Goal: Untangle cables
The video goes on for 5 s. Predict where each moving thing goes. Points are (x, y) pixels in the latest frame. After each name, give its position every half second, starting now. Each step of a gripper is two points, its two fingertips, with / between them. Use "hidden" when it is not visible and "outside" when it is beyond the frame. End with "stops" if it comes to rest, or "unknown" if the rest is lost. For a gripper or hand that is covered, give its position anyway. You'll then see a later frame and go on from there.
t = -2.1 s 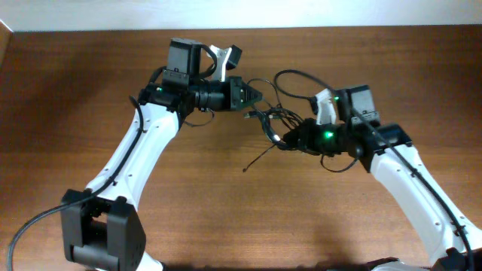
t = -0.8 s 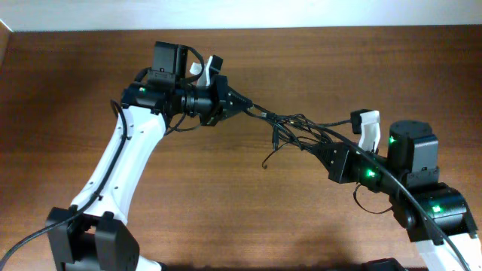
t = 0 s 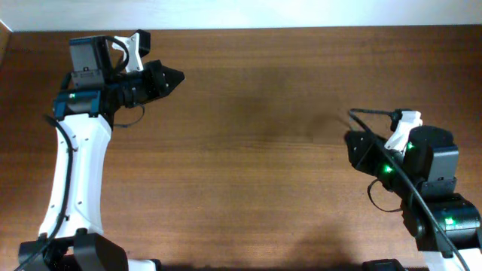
tangled black cable bundle: hidden hidden (283, 172) (284, 172) (287, 171) (291, 168) (294, 164) (291, 167) (292, 169) stops
robot's left gripper: (184, 76)/(184, 76) (181, 77)/(187, 75) (176, 79)/(191, 74) (177, 81)/(191, 75) (177, 83)/(191, 77) (177, 84)/(192, 78) (177, 84)/(192, 78) (177, 85)/(192, 78) (176, 87)/(192, 79) (175, 88)/(193, 79) (199, 103)/(229, 96)
robot's right gripper: (346, 134)/(354, 137) (269, 143)/(291, 143) (260, 147)/(276, 172) (263, 124)/(268, 164) (272, 110)/(270, 150) (278, 166)/(290, 204) (272, 89)/(266, 128) (252, 147)/(260, 185) (255, 168)/(274, 201) (253, 145)/(268, 178) (312, 132)/(345, 151)

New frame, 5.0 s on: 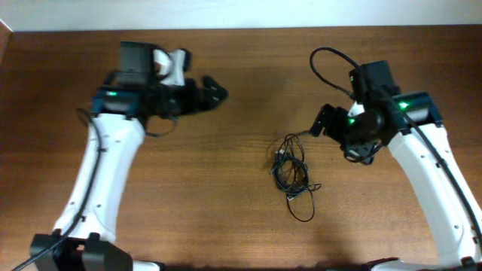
tangled black cable bundle: (292, 172) (292, 172) (292, 172) (284, 155) (270, 128) (258, 106) (252, 102) (250, 99) (247, 96) (228, 88) (225, 81)
robot's left gripper: (199, 103)/(229, 96) (236, 154)/(266, 146) (262, 188)/(292, 174) (262, 169)/(262, 169) (243, 120)/(243, 120) (241, 106)/(241, 106) (236, 100)/(236, 100) (230, 84)/(230, 84) (229, 93)/(229, 93) (209, 80)/(209, 80) (209, 78)/(209, 78)
robot's right gripper: (312, 132)/(345, 151) (361, 126)/(393, 151) (366, 127)/(397, 154) (365, 133)/(397, 160) (310, 119)/(340, 135) (265, 108)/(285, 111) (250, 108)/(250, 108) (251, 115)/(252, 115) (271, 110)/(275, 108) (267, 112)/(289, 111) (227, 121)/(243, 134)

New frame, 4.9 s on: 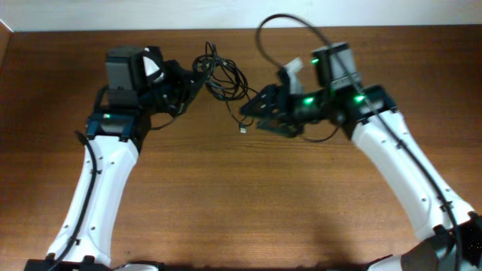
tangled black cable bundle: (224, 80) (228, 84) (232, 88) (237, 92) (244, 95) (243, 96) (237, 101) (232, 107) (232, 102) (249, 92) (247, 92)
robot's left gripper: (205, 77)/(205, 77) (215, 82)/(215, 82) (217, 86)/(217, 86) (222, 88)/(222, 88) (226, 89)/(226, 89) (222, 87)/(222, 87) (222, 87)/(222, 87) (210, 80)/(210, 80) (178, 89)/(178, 89) (208, 91)/(208, 91) (196, 66)/(196, 66)
robot's right gripper: (241, 112)/(256, 125) (234, 109)/(248, 129) (235, 109)/(242, 123) (247, 117)/(247, 117) (265, 114)/(277, 125) (259, 103)/(271, 118) (243, 114)/(249, 125) (258, 132)/(258, 133) (256, 113)/(256, 113) (311, 85)/(311, 85) (334, 96)/(340, 98)

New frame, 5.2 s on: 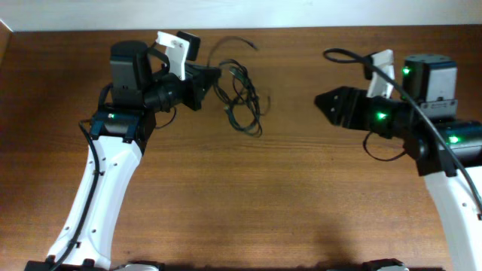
tangled black cable bundle: (240, 93) (248, 100) (245, 97) (243, 93) (232, 89) (230, 115) (241, 129) (252, 128) (249, 135) (249, 137) (252, 139)
robot's left gripper: (220, 73)/(220, 73) (235, 80)/(235, 80) (227, 75)/(227, 75) (228, 68)/(228, 68) (229, 65)/(229, 65) (203, 72)/(210, 67) (189, 81)/(221, 88) (221, 95)/(244, 119) (243, 94)/(243, 94) (227, 86)/(237, 92) (220, 98)/(245, 110)
robot's right gripper: (314, 101)/(331, 104) (264, 110)/(277, 108) (254, 111)/(255, 111) (256, 98)/(265, 93) (249, 96)/(249, 95) (246, 122)/(246, 122) (254, 120)/(254, 120) (261, 121)/(261, 121) (258, 130)/(258, 130) stops

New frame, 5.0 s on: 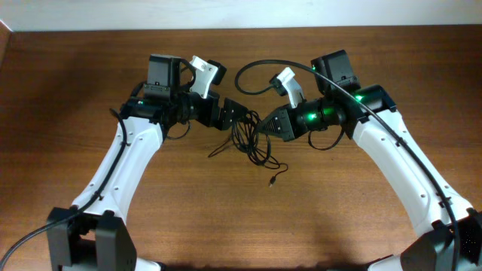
tangled black cable bundle: (252, 139) (255, 140) (247, 132) (233, 121) (235, 124) (227, 114) (223, 102) (231, 102) (236, 101) (240, 99) (244, 97)
robot's left gripper: (220, 98)/(245, 110) (231, 106)/(249, 115) (242, 107)/(249, 111) (213, 108)/(213, 108) (217, 115)/(217, 115) (208, 109)/(208, 109) (203, 106)/(203, 106) (212, 107)/(213, 106) (214, 100)/(214, 100) (227, 96)/(227, 96) (234, 94)/(234, 94)
robot's right gripper: (259, 128)/(259, 128) (258, 128)/(258, 128) (249, 123)/(249, 123) (269, 106)/(269, 106) (281, 120)/(290, 119) (282, 137)/(292, 139) (254, 154)/(273, 143) (250, 125)/(270, 127) (256, 119)/(263, 121) (244, 113)/(255, 119) (253, 113)/(269, 122)

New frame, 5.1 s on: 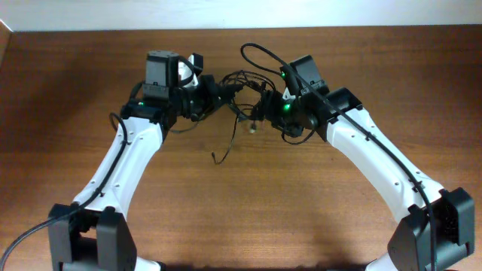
tangled black cable bundle: (245, 97) (234, 91) (242, 93) (246, 93) (249, 93) (247, 89) (251, 89) (252, 91) stops
robot's left gripper: (232, 94)/(232, 94) (219, 91)/(219, 91) (226, 94)/(226, 94) (228, 96)/(228, 96) (228, 96)/(228, 96) (229, 96)/(229, 96) (232, 98)/(232, 98) (230, 99)/(230, 99) (229, 91)/(229, 91) (233, 90)/(233, 90) (235, 92)/(235, 92)
robot's right gripper: (254, 112)/(274, 123) (274, 103)/(292, 104) (276, 80)/(283, 78) (343, 75)/(345, 75) (286, 100)/(301, 93) (277, 81)/(302, 73) (287, 69)/(305, 69) (363, 78)/(386, 87) (329, 81)/(356, 95) (275, 106)/(293, 114) (267, 91)/(285, 100)

